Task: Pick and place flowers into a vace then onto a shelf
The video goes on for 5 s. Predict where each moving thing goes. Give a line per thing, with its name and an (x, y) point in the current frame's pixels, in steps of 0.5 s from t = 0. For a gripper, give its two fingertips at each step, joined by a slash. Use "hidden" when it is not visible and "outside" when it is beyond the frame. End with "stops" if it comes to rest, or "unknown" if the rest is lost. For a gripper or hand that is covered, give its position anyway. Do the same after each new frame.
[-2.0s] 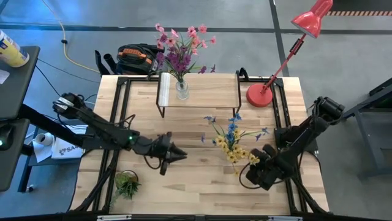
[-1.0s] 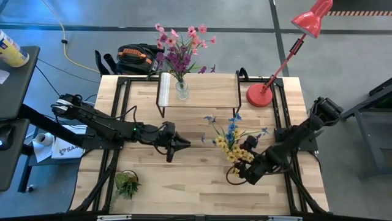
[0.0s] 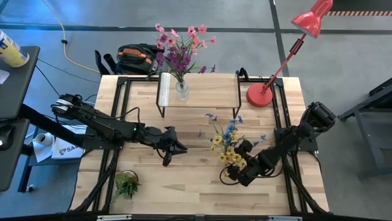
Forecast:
glass vase with yellow and blue flowers: (229, 145) (229, 145) (228, 145) (228, 145) (228, 145) (228, 145) (228, 145) (228, 145) (225, 144) (221, 142) (221, 138)
robot's right gripper: (224, 161)/(229, 150) (229, 173)/(233, 163) (229, 173)/(233, 162) (227, 171)/(232, 160) (227, 172)/(231, 161) (226, 170)/(232, 161) (228, 172)/(233, 162) (225, 166)/(231, 156) (221, 160)/(227, 150) (215, 157)/(223, 145) (215, 152)/(222, 140)

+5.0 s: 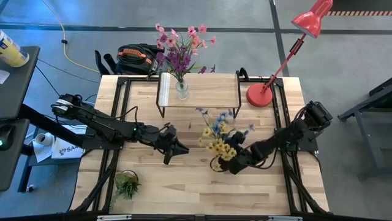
glass vase with yellow and blue flowers: (221, 138) (225, 135) (226, 130) (223, 129) (223, 125) (224, 119) (242, 89) (239, 70) (236, 68) (233, 66) (232, 64)
robot's right gripper: (215, 152)/(222, 140) (217, 150)/(224, 140) (217, 144)/(224, 134) (215, 141)/(221, 133) (213, 140)/(219, 132) (211, 135)/(217, 127) (233, 104)/(242, 98) (226, 91)/(235, 86) (221, 88)/(229, 83) stops

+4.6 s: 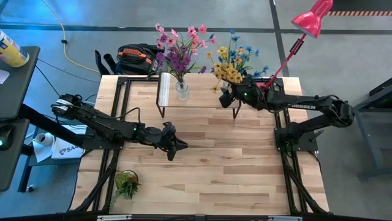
robot's left gripper: (187, 145)/(188, 147) (187, 145)/(188, 147) (187, 145)/(187, 147) (187, 145)/(187, 147) (187, 145)/(187, 147) (187, 145)/(187, 147) (187, 147)/(187, 150) (187, 147)/(188, 149) (188, 144)/(188, 146) (187, 147)/(186, 150) (165, 131)/(164, 134)
robot's right gripper: (221, 88)/(228, 82) (218, 89)/(226, 82) (220, 90)/(229, 82) (226, 95)/(235, 86) (233, 111)/(241, 103) (245, 127)/(250, 118) (237, 142)/(237, 131) (245, 140)/(241, 131) (253, 137)/(249, 127) (249, 133)/(249, 124) (249, 132)/(249, 123)

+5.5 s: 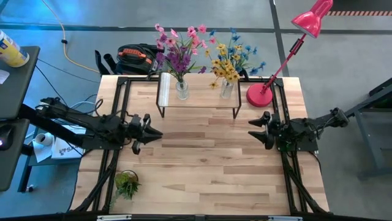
robot's left gripper: (163, 134)/(162, 137) (156, 132)/(155, 135) (151, 129)/(151, 132) (152, 129)/(151, 132) (152, 130)/(151, 132) (152, 130)/(151, 132) (152, 130)/(151, 132) (152, 130)/(151, 132) (152, 130)/(151, 132) (152, 130)/(151, 133) (152, 124)/(152, 127)
robot's right gripper: (248, 132)/(248, 123) (248, 130)/(248, 121) (248, 131)/(248, 121) (248, 119)/(250, 111) (248, 113)/(252, 106) (246, 115)/(251, 108) (247, 112)/(251, 106) stops

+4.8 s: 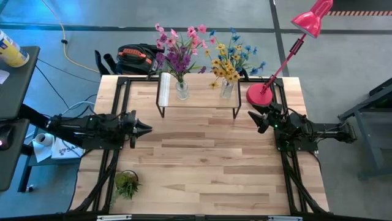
robot's left gripper: (152, 128)/(152, 131) (154, 120)/(154, 123) (155, 116)/(155, 118) (155, 127)/(155, 130) stops

